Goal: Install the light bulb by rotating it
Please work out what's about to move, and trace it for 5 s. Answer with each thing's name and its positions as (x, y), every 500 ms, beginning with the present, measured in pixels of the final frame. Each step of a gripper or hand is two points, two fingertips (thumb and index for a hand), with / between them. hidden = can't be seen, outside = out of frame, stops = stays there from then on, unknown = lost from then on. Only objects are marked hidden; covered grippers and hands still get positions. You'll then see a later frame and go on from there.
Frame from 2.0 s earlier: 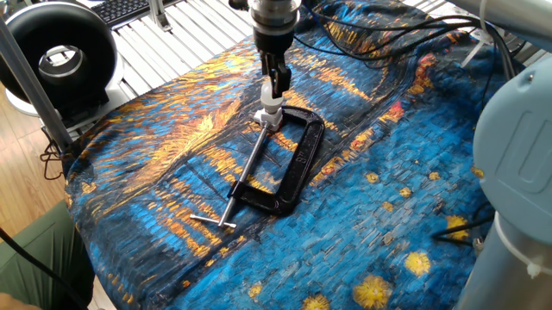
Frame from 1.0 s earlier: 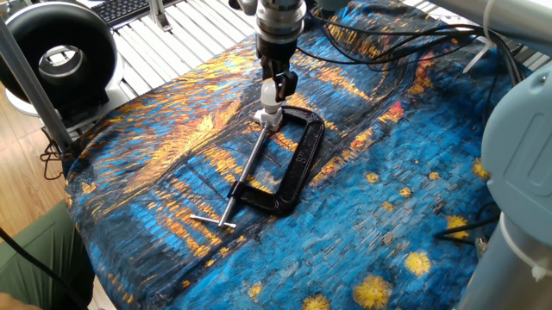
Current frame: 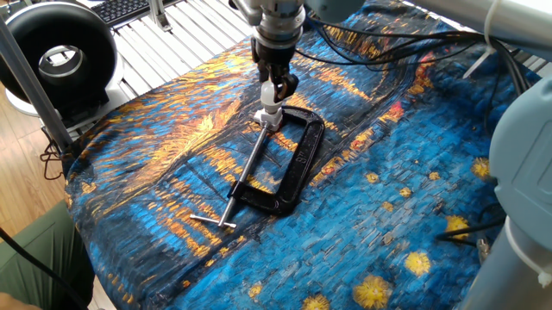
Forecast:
black C-clamp: (270, 165) (270, 165) (270, 165) (266, 165) (264, 164) (261, 160) stops
white bulb socket: (269, 119) (269, 119) (269, 119) (271, 120) (272, 120) (276, 118) (277, 118) stops
hand on the left: outside outside outside outside outside outside outside outside outside (155, 204)/(163, 181) (169, 199)/(189, 189)
hand on the right: outside outside outside outside outside outside outside outside outside (48, 291)/(66, 277) (145, 212)/(172, 189)
gripper: (278, 101)/(265, 83) (278, 102)/(267, 86) (277, 103)/(269, 89) (277, 103)/(273, 90) (276, 105)/(275, 93) (277, 99)/(280, 89) (275, 99)/(282, 90) (276, 99)/(285, 91) (275, 102)/(290, 87) (280, 103)/(295, 86) (286, 97)/(294, 81)

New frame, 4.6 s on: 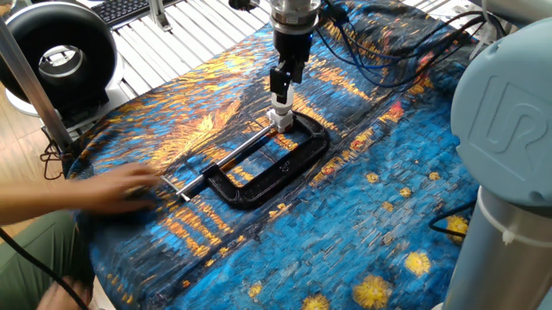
hand on the left: (155, 204)/(163, 181) (177, 196)/(198, 185) (210, 185)/(232, 172) stops
hand on the right: (48, 291)/(66, 277) (156, 208)/(181, 186) (199, 195)/(218, 171) stops
gripper: (281, 102)/(295, 85) (285, 94)/(291, 79) (274, 80)/(276, 77) (271, 76)/(272, 75) (274, 85)/(278, 78) (276, 84)/(273, 67) (275, 92)/(264, 75) (285, 98)/(269, 81) (288, 101)/(272, 85) stops

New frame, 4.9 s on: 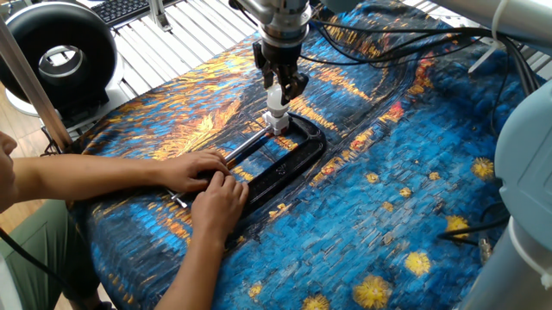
gripper: (285, 104)/(269, 88) (285, 104)/(271, 90) (284, 104)/(273, 93) (280, 102)/(275, 96) (277, 100)/(275, 96) (278, 91)/(278, 91) (276, 90)/(277, 89) (278, 97)/(284, 85) (280, 99)/(290, 84) (275, 97)/(287, 82) (275, 95)/(287, 82)

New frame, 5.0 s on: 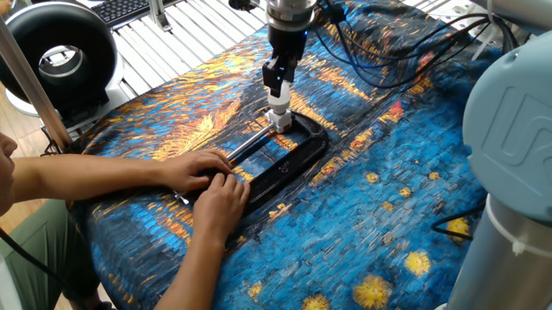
hand on the left: (211, 182)/(233, 172) (212, 179)/(231, 172) (213, 179)/(231, 173) (216, 178)/(233, 172) (259, 149)/(266, 128) (269, 151)/(280, 131) (241, 161)/(258, 145) (233, 161)/(253, 153) stops
hand on the right: (201, 195)/(219, 173) (203, 190)/(223, 172) (204, 189)/(225, 173) (204, 189)/(226, 173) (211, 183)/(227, 174) stops
gripper: (275, 96)/(287, 82) (279, 89)/(286, 77) (283, 83)/(281, 67) (282, 83)/(274, 66) (283, 89)/(270, 72) (284, 92)/(269, 75) (286, 93)/(271, 76) (287, 97)/(271, 80) (286, 102)/(270, 84) stops

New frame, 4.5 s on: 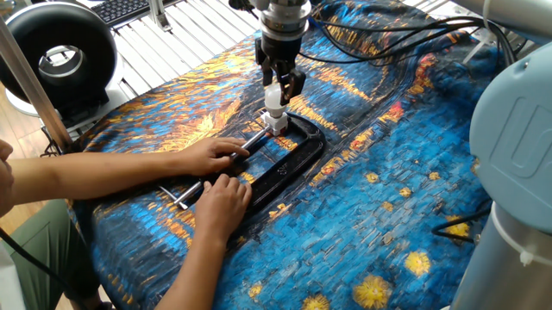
gripper: (284, 104)/(269, 87) (284, 104)/(270, 88) (287, 106)/(273, 90) (286, 107)/(272, 91) (284, 107)/(271, 92) (283, 105)/(274, 94) (281, 101)/(276, 94) (278, 101)/(275, 96) (276, 97)/(276, 93) (276, 96)/(277, 94) (271, 100)/(280, 89)

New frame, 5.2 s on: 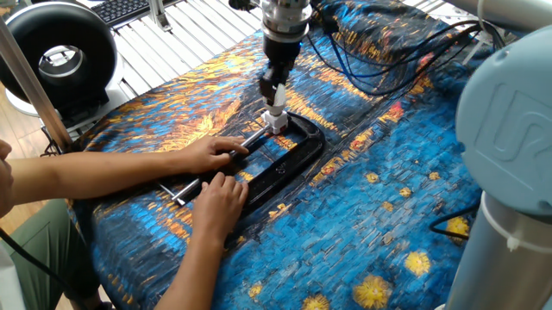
gripper: (271, 105)/(283, 90) (275, 104)/(288, 88) (278, 101)/(284, 84) (280, 94)/(277, 77) (279, 93)/(271, 76) (281, 97)/(271, 80) (281, 101)/(271, 85) (280, 101)/(271, 89) (279, 98)/(274, 89) (275, 97)/(275, 90) (273, 96)/(275, 91)

